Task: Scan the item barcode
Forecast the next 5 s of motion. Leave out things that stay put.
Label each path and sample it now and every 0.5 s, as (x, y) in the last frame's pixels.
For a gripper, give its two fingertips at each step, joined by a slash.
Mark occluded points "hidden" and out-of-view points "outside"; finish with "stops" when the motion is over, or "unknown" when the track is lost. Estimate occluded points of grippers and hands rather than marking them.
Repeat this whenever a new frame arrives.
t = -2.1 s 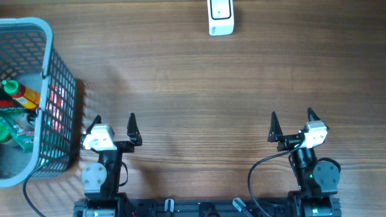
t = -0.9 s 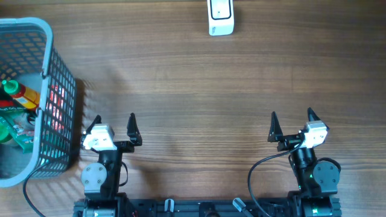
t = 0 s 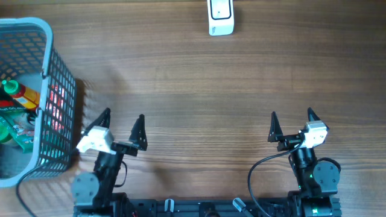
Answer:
green 3M gloves pack: (14, 119) (14, 119) (14, 119) hidden (14, 119) (14, 119) (39, 111) (80, 97) (133, 93) (172, 99) (200, 105)
robot's left gripper: (108, 109)/(140, 114) (62, 86)/(105, 85) (33, 76)/(79, 66) outside/(5, 60) outside (35, 150)/(40, 126) outside (85, 107)/(86, 107) (141, 111)/(142, 110) (184, 120)/(186, 119) (176, 111)/(200, 97)

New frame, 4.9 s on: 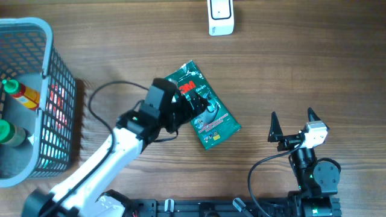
green 3M gloves pack: (200, 105) (200, 105) (200, 105) (200, 105) (200, 105) (200, 105) (200, 105) (200, 105) (199, 105) (190, 108) (183, 110)
red sauce bottle with yellow label: (23, 95) (23, 95) (23, 95) (22, 79) (20, 60) (18, 41) (85, 51) (168, 68) (235, 82) hidden hidden
robot's left gripper: (186, 117)/(207, 103) (62, 73)/(92, 43) outside outside/(22, 73) (14, 92)/(23, 87) outside (122, 66)/(131, 62) (224, 56)/(235, 55) (225, 68)/(236, 69) (227, 79)/(238, 79) (208, 87)/(221, 87)

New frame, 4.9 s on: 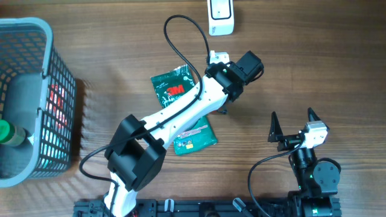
robot's left gripper: (209, 88)/(220, 87) (206, 90)/(236, 87) (153, 54)/(193, 43) outside outside (1, 147)/(4, 116) outside outside outside (5, 141)/(10, 122) outside

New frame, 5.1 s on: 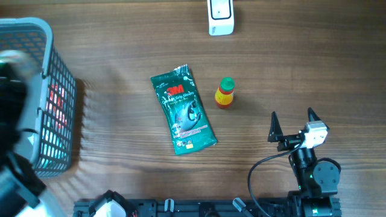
small jar with green lid: (9, 68) (153, 91) (221, 111) hidden (216, 108) stops
robot's left gripper: (6, 88)/(14, 67) (141, 94)/(160, 89) (216, 111)/(235, 115) (206, 103)/(226, 109) (158, 63)/(195, 63) outside/(1, 84) (25, 147)/(28, 120) (37, 159)/(43, 141) (44, 154)/(44, 154) outside/(1, 116) (37, 160)/(48, 131)

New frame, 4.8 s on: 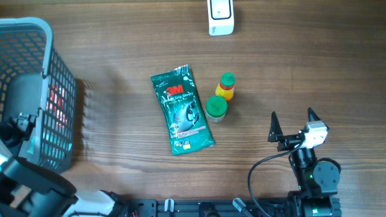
small light teal packet: (48, 146) (48, 146) (18, 134) (102, 91) (186, 48) (248, 67) (256, 99) (249, 104) stops
robot's left gripper: (25, 159)/(37, 128) (49, 164)/(59, 137) (20, 140)/(25, 128) (11, 73)/(17, 59) (174, 42)/(186, 41) (274, 60)/(285, 63) (254, 102)/(264, 105) (245, 99)/(262, 104) (203, 36)/(229, 38) outside/(16, 56) (11, 117)/(22, 93)

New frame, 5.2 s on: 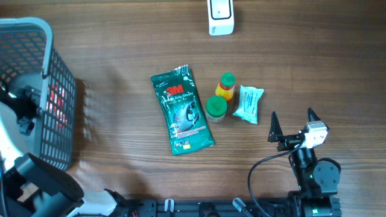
red stick sachet: (57, 112) (60, 109) (59, 111) (6, 84) (117, 66) (195, 83) (202, 96) stops
robot's left gripper: (33, 122)/(45, 100) (52, 125)/(63, 106) (69, 116)/(69, 116) (6, 78)/(6, 77) (133, 75)/(133, 75) (199, 91)/(199, 91) (191, 97)/(202, 98) (51, 46)/(86, 32) (6, 104)/(16, 76) (49, 117)/(55, 98) (64, 112)/(69, 102)

